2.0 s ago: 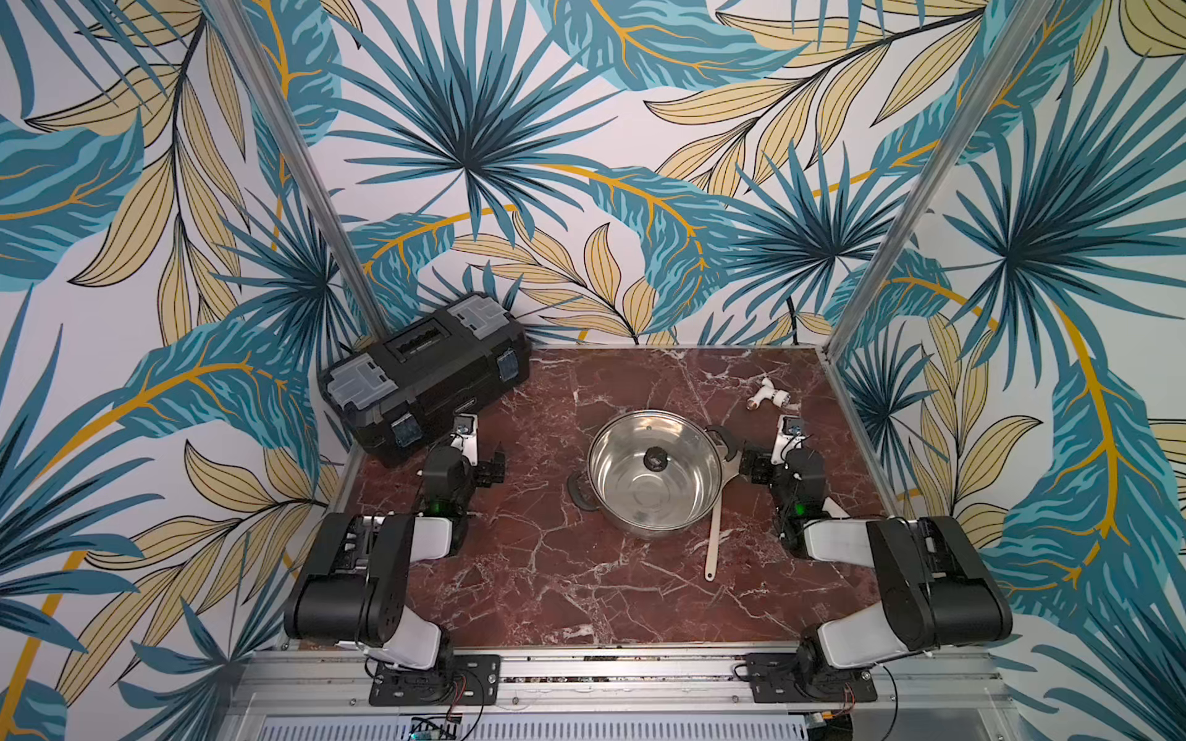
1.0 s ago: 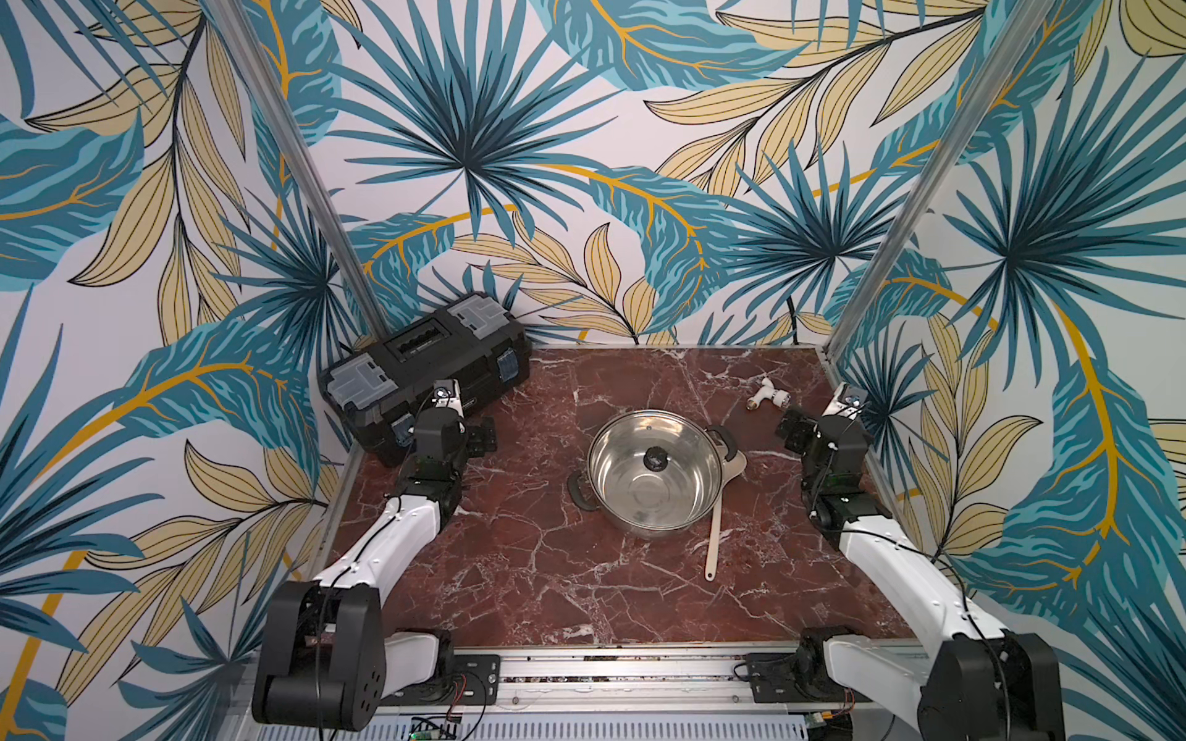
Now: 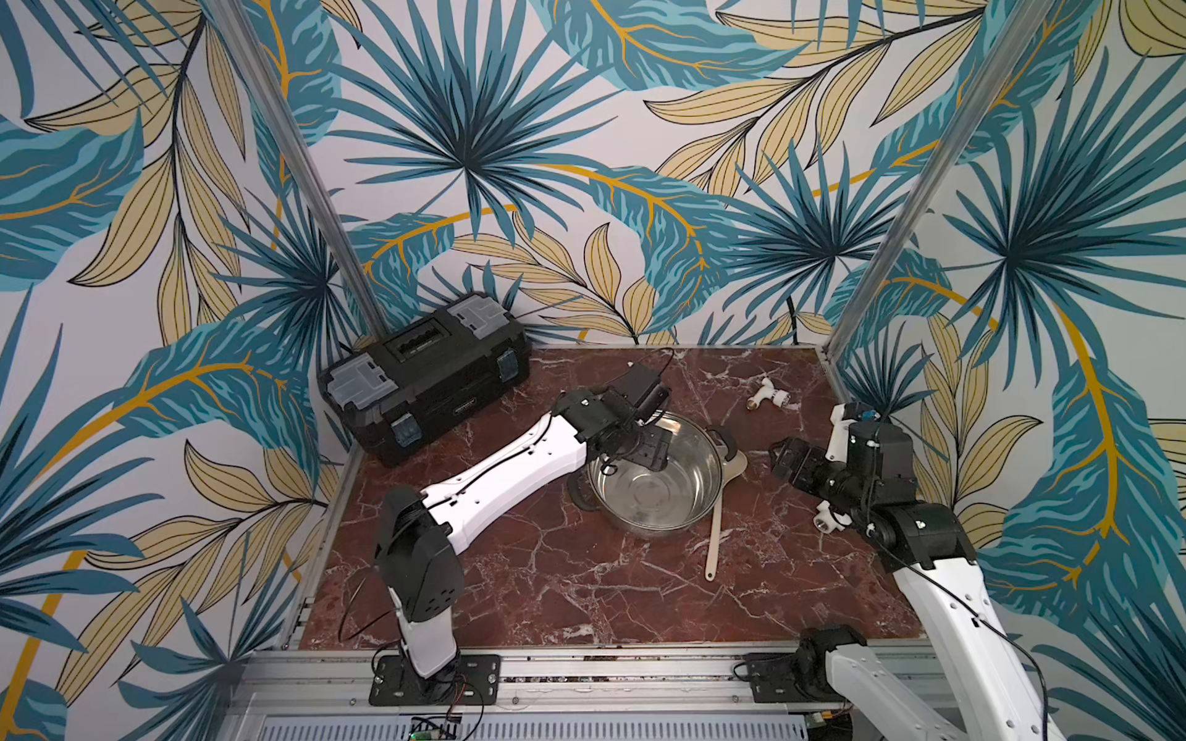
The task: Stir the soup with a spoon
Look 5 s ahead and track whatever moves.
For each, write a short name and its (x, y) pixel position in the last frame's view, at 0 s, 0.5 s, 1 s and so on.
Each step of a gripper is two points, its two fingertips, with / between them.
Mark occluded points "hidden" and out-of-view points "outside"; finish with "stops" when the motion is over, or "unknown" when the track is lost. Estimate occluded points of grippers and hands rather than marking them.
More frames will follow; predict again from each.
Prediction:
glass pot lid: (654, 469) (654, 469) (654, 469) (654, 469) (629, 452) (565, 411) (487, 508) (484, 514) stops
robot's left gripper: (621, 437)/(659, 449) (638, 445)/(667, 457) (644, 454)/(669, 466) (648, 456)/(668, 465) (647, 451)/(664, 459) (552, 400)/(573, 404) (473, 502)/(493, 499) (474, 505)/(492, 500) (458, 498)/(505, 482) (452, 496)/(499, 477) (451, 485)/(498, 465)
robot's right gripper: (772, 446)/(815, 464) (774, 455)/(818, 474) (774, 456)/(818, 475) (774, 457)/(819, 477) (775, 460)/(820, 480) (770, 459)/(814, 478) (759, 459)/(801, 477) (726, 522)/(763, 536) (716, 529)/(740, 539) (711, 527)/(735, 539) (725, 533)/(733, 538)

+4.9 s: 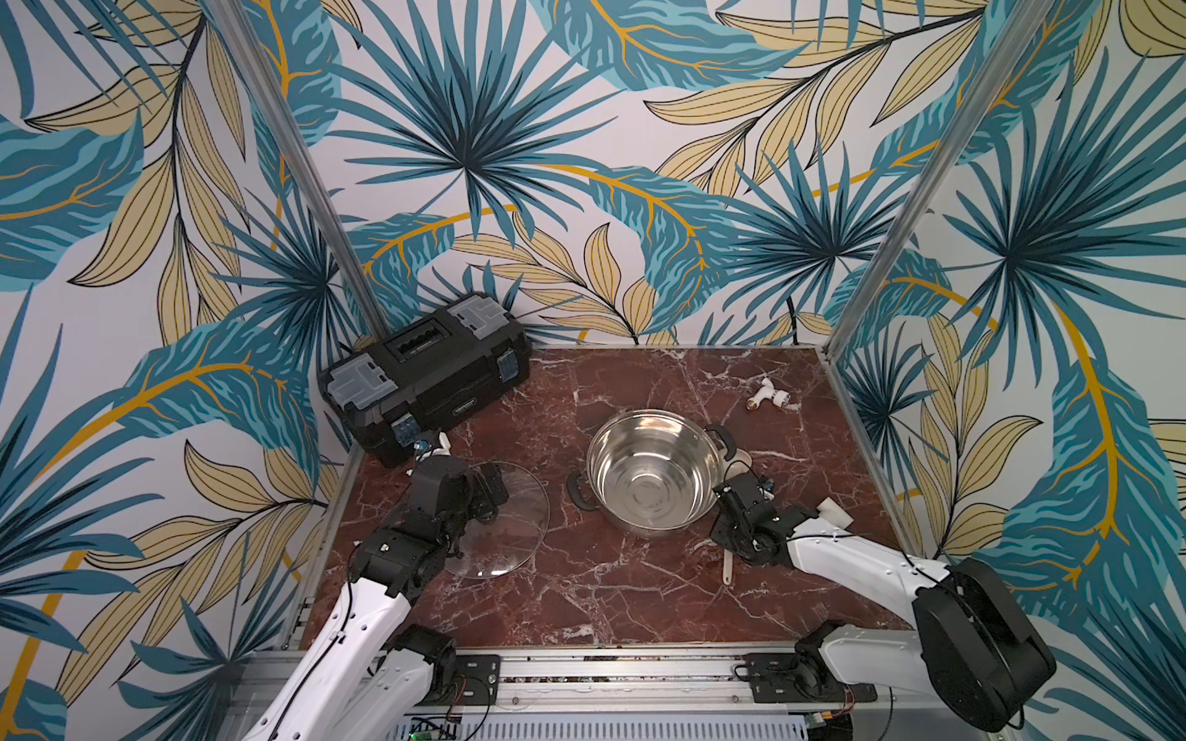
beige spoon: (732, 506) (764, 508) (752, 461) (693, 399) (650, 360) (641, 366) (638, 370) (639, 377) (635, 393) (624, 422) (613, 450)
robot's left gripper: (450, 489)/(497, 469) (464, 480)/(509, 463) (529, 436)/(571, 446) (581, 425)/(621, 467) (591, 413)/(624, 444) (604, 417)/(627, 439) (605, 418)/(621, 433) (607, 424)/(612, 427) (602, 429)/(606, 432) (578, 441)/(582, 444) (590, 458)/(593, 461)
robot's right gripper: (720, 529)/(735, 537) (744, 535)/(745, 536) (783, 462)/(785, 463) (684, 394)/(685, 396) (634, 391)/(635, 393) (622, 398)/(623, 400) (618, 405)/(619, 407) (615, 407)/(616, 408) (605, 398)/(632, 429) (703, 384)/(742, 406) (718, 442)/(775, 439)

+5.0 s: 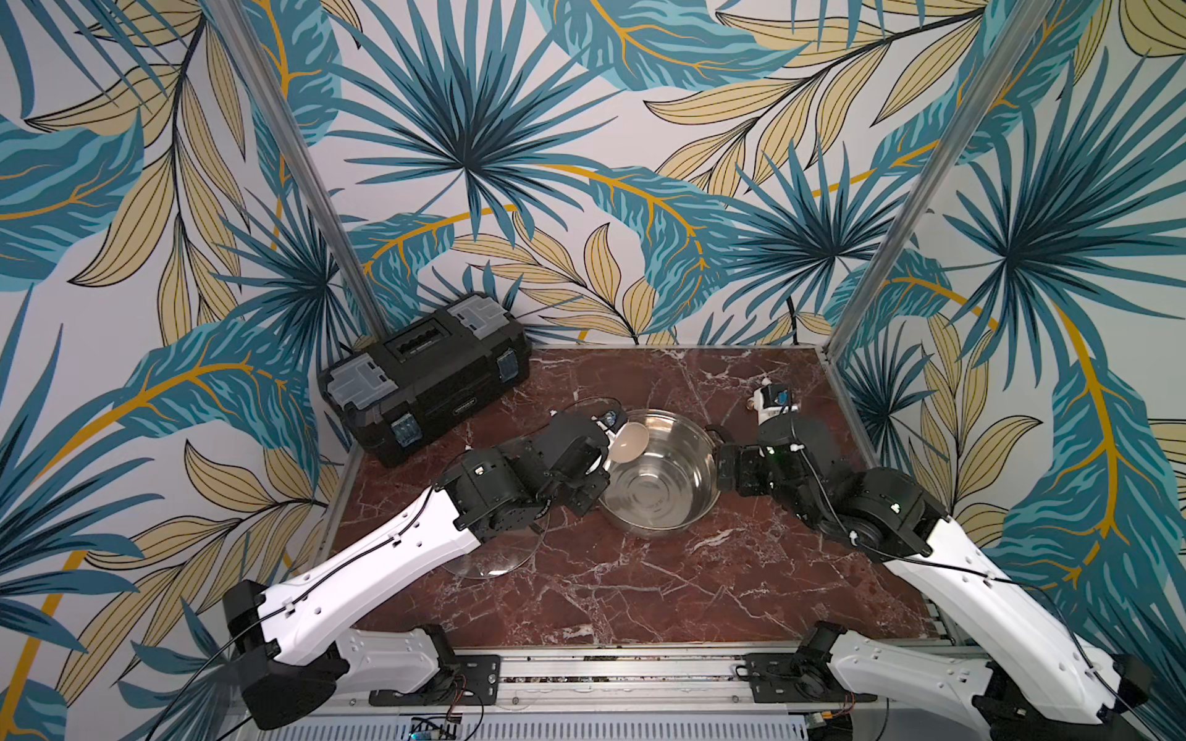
beige spoon: (615, 454) (619, 466) (629, 468) (651, 471) (658, 481) (634, 490) (627, 473) (663, 466) (644, 485) (623, 476) (652, 467)
robot's left gripper: (591, 462)/(594, 465) (605, 470)/(609, 473) (620, 459)/(623, 462) (642, 463)/(645, 466) (644, 479)/(647, 481) (610, 491)/(613, 494) (611, 461)/(614, 464) (651, 468)/(654, 470) (629, 485)/(632, 488) (608, 474)/(611, 477) (645, 470)/(648, 473)
robot's right gripper: (716, 448)/(773, 443) (711, 468)/(765, 463) (718, 467)/(772, 464) (709, 479)/(761, 471) (699, 485)/(748, 472) (693, 486)/(742, 473) (693, 482)/(743, 472) (698, 481)/(748, 471) (694, 484)/(743, 473) (678, 500)/(722, 484) (685, 505)/(729, 487)

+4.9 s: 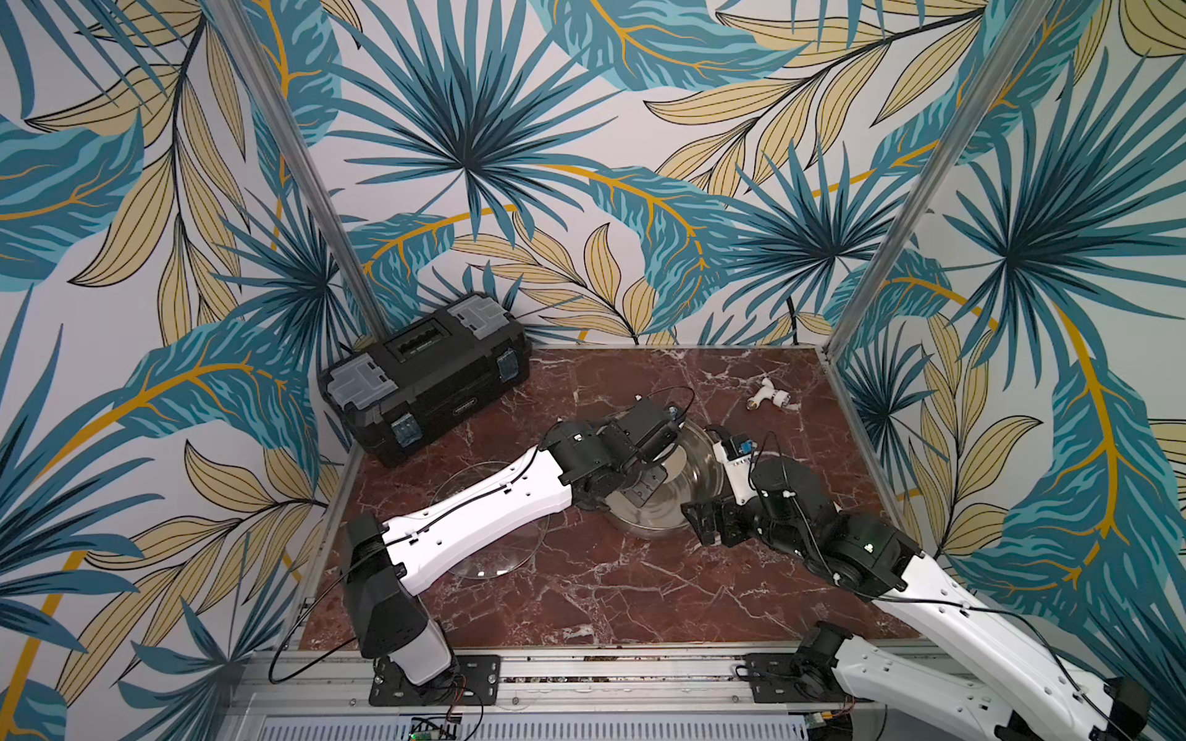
beige spoon: (652, 465) (646, 483) (630, 476) (651, 469) (668, 480) (632, 491) (624, 472) (656, 470) (651, 489) (633, 481) (652, 473)
robot's left gripper: (641, 468)/(644, 471) (639, 486)/(642, 489) (603, 478)/(606, 480) (632, 457)/(635, 459) (657, 480)/(660, 483) (616, 492)/(619, 495) (602, 466)/(606, 468) (643, 464)/(647, 466) (639, 487)/(642, 489) (608, 484)/(610, 487) (633, 457)/(636, 460)

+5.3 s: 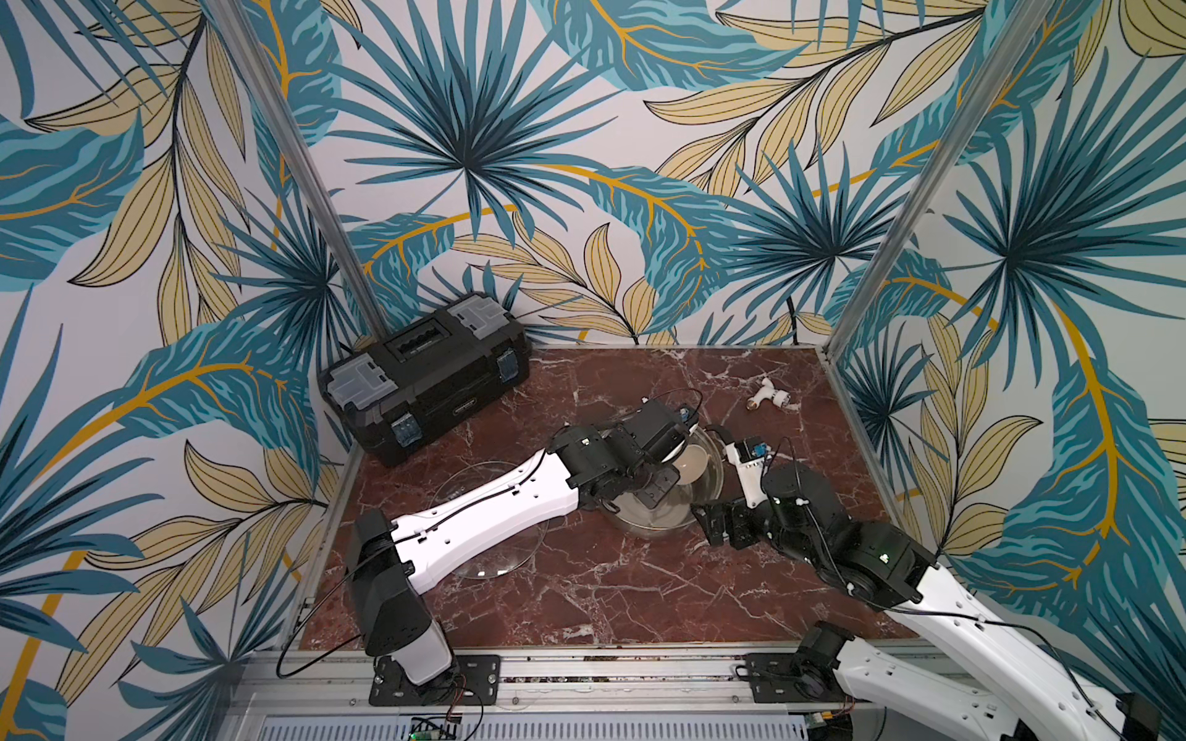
beige spoon: (674, 471) (655, 492) (629, 482) (650, 470) (664, 491) (631, 483) (650, 472) (650, 471) (623, 477) (654, 465) (654, 491)
robot's left gripper: (657, 469)/(660, 472) (643, 496)/(646, 499) (606, 479)/(609, 482) (644, 464)/(647, 467) (649, 485)/(652, 488) (615, 481)/(618, 484) (636, 457)/(640, 460) (637, 483)/(640, 486) (607, 473)/(610, 476) (639, 465)/(642, 468) (639, 489)/(642, 492)

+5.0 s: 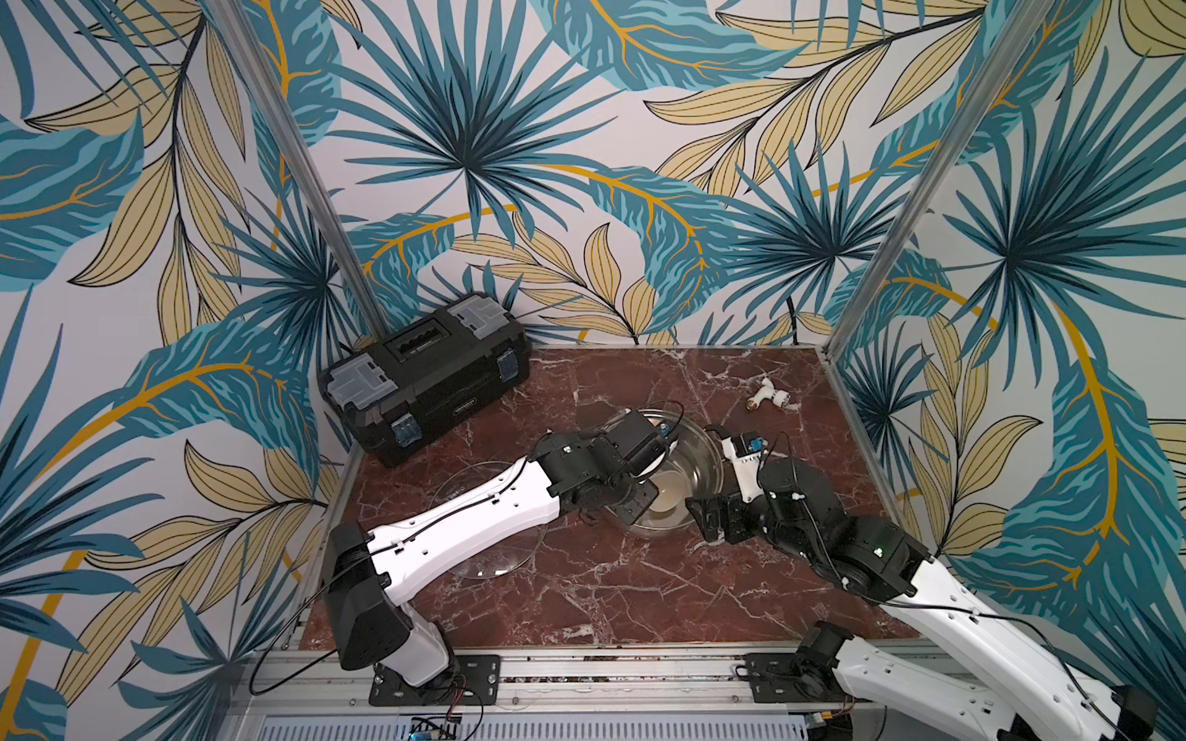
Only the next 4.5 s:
beige spoon: (654, 493) (629, 477) (654, 470) (659, 476) (630, 476) (641, 484) (655, 492) (622, 481) (661, 475) (656, 487)
robot's left gripper: (637, 489)/(640, 492) (608, 474)/(611, 477) (652, 467)/(655, 470) (634, 486)/(638, 489) (602, 479)/(605, 482) (647, 461)/(651, 463) (635, 491)/(638, 493) (602, 464)/(605, 467) (649, 459)/(652, 461) (649, 495)/(652, 497)

